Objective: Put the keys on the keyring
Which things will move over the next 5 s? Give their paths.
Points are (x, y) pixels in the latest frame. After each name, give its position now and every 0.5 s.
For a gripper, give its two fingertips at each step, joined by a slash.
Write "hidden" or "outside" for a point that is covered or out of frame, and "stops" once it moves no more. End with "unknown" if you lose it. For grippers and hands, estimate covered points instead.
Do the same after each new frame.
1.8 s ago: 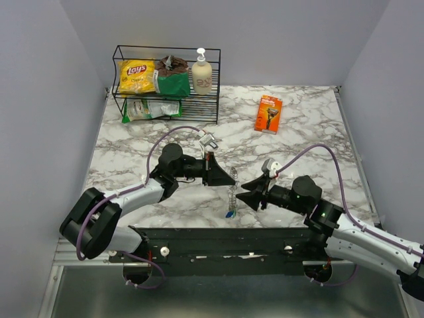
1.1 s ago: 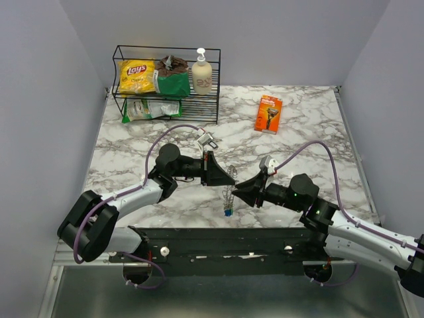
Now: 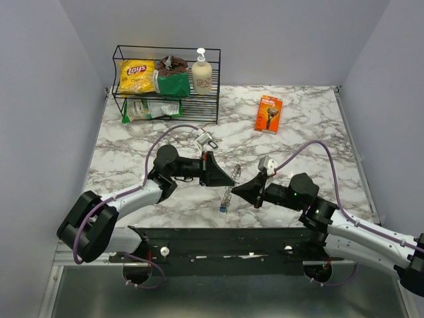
metal keyring disc with tagged keys: (231, 188) (229, 203) (233, 199) (231, 203) (229, 202) (229, 202) stops
robot's left gripper: (235, 182)/(235, 182) (235, 182)/(235, 182) (228, 181)/(232, 186) (231, 188)/(236, 194) (233, 190)/(234, 191) (234, 189)/(234, 190) (233, 189)/(235, 191) (236, 190)/(236, 190) (233, 190)/(233, 190) (231, 190)/(231, 190) (230, 188)/(230, 188)
robot's right gripper: (232, 189)/(232, 189) (232, 196)/(232, 196) (233, 197)/(233, 197) (233, 197)/(233, 197) (234, 197)/(234, 197) (235, 198)/(235, 198) (235, 198)/(235, 198) (235, 198)/(235, 198) (236, 198)/(236, 198) (236, 199)/(237, 197) (239, 199)/(247, 187)

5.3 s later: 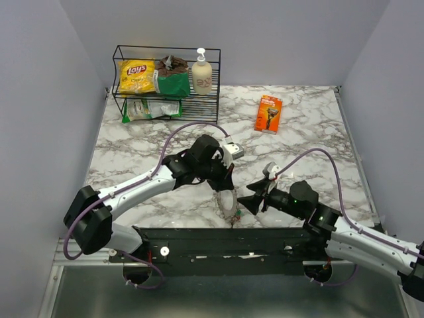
metal keyring disc with tagged keys: (227, 201) (218, 206) (219, 206) (224, 204) (225, 204) (225, 205) (225, 206) (225, 207) (229, 206) stops
robot's left gripper: (234, 188)/(234, 188) (233, 192)/(233, 192) (230, 195)/(230, 195) (231, 198)/(231, 198) (231, 199)/(231, 199) (232, 200)/(232, 200) (231, 201)/(231, 201) (231, 193)/(232, 197) (221, 175)/(224, 183) (221, 188)/(223, 196) (228, 190)/(230, 198)
robot's right gripper: (237, 198)/(246, 186) (239, 196)/(250, 179) (235, 196)/(240, 180) (234, 199)/(234, 194) (232, 202)/(232, 196) (232, 201)/(232, 196) (231, 200)/(231, 200) (231, 200)/(231, 200) (232, 199)/(232, 199) (235, 198)/(235, 198) (236, 197)/(236, 197)

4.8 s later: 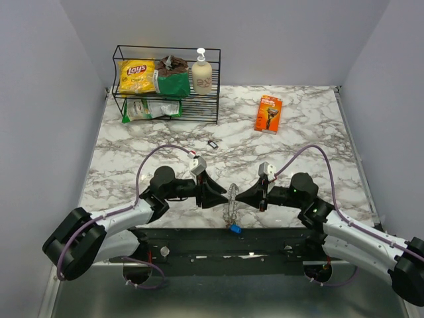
metal keyring disc with tagged keys: (231, 205) (232, 205) (233, 205) (233, 197) (225, 205) (225, 207) (226, 208) (233, 210) (242, 211) (239, 214) (238, 215)
robot's left gripper: (227, 191)/(229, 199) (233, 191)/(234, 197) (235, 196)/(235, 196) (237, 189)/(237, 189) (230, 197)/(230, 197) (231, 201)/(231, 201) (232, 203)/(232, 203) (232, 203)/(232, 203) (224, 179)/(229, 191) (220, 181)/(226, 190) (215, 193)/(223, 200)
robot's right gripper: (236, 197)/(236, 197) (236, 197)/(236, 197) (237, 196)/(237, 196) (239, 200)/(243, 185) (239, 198)/(240, 190) (233, 206)/(233, 199) (233, 207)/(233, 200) (232, 202)/(232, 202) (234, 201)/(234, 201) (236, 196)/(236, 195) (236, 196)/(243, 189)

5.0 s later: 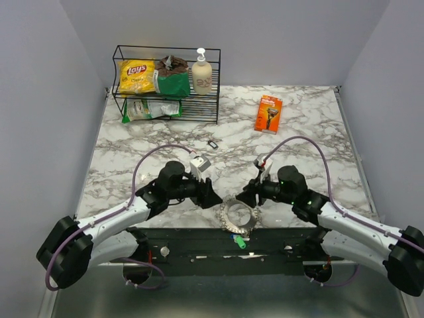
metal keyring disc with tagged keys: (238, 215) (238, 215) (238, 215) (238, 215) (238, 215) (238, 215) (238, 215) (235, 213) (226, 202) (230, 200) (226, 202)
robot's left gripper: (215, 192)/(223, 200) (215, 190)/(225, 196) (211, 186)/(221, 191) (200, 178)/(209, 180) (202, 177)/(210, 180) (202, 177)/(210, 180) (203, 177)/(211, 181) (203, 176)/(210, 180) (215, 182)/(219, 190) (221, 186)/(224, 193) (226, 192)/(228, 199)
robot's right gripper: (236, 196)/(243, 189) (241, 191)/(251, 187) (235, 201)/(242, 195) (221, 218)/(226, 211) (220, 220)/(224, 213) (220, 222)/(222, 218) (222, 221)/(222, 221) (220, 214)/(220, 214) (225, 195)/(225, 195) (228, 195)/(228, 195) (230, 194)/(230, 194)

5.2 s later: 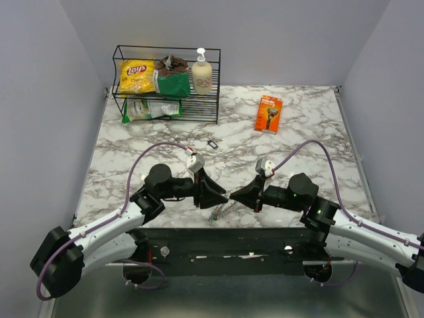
metal keyring disc with tagged keys: (225, 202) (233, 207) (238, 210) (236, 211) (231, 207) (223, 199) (219, 195) (200, 177) (184, 172) (186, 173) (190, 174)
robot's left gripper: (226, 191)/(228, 199) (230, 196)/(230, 201) (233, 197)/(233, 197) (231, 197)/(231, 197) (226, 193)/(226, 193) (220, 187)/(220, 187) (220, 189)/(220, 189) (195, 170)/(195, 170) (177, 164)/(177, 164) (182, 166)/(182, 166) (185, 167)/(185, 167)
robot's right gripper: (230, 195)/(230, 195) (231, 195)/(231, 195) (231, 195)/(231, 195) (231, 195)/(231, 194) (239, 192)/(248, 174) (236, 191)/(246, 175) (233, 191)/(245, 175) (230, 159)/(246, 153) (211, 146)/(224, 142) (214, 145)/(222, 144) (214, 145)/(220, 145)

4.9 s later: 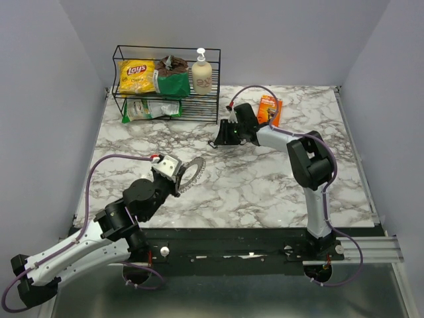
metal keyring disc with tagged keys: (190, 174) (192, 175) (192, 176) (193, 176) (192, 176) (195, 178) (201, 180) (208, 182) (211, 183) (211, 187) (211, 187)
key with black tag: (213, 144) (213, 144) (212, 144) (212, 144) (213, 144) (224, 155) (233, 168) (238, 181) (224, 191) (217, 183) (213, 181)
robot's left gripper: (185, 167)/(185, 167) (187, 168)/(187, 168) (187, 169)/(187, 169) (187, 169)/(187, 169) (186, 169)/(186, 169) (189, 170)/(189, 170) (199, 172)/(199, 172) (206, 175)/(206, 175) (209, 175)/(209, 175) stops
robot's right gripper: (214, 144)/(220, 145) (214, 144)/(219, 144) (215, 145)/(220, 145) (216, 147)/(220, 148) (217, 151)/(217, 151) (224, 155)/(224, 155) (238, 173)/(238, 173) (241, 177)/(241, 177) (226, 187)/(226, 187) (218, 177)/(218, 177) (213, 176)/(213, 176)

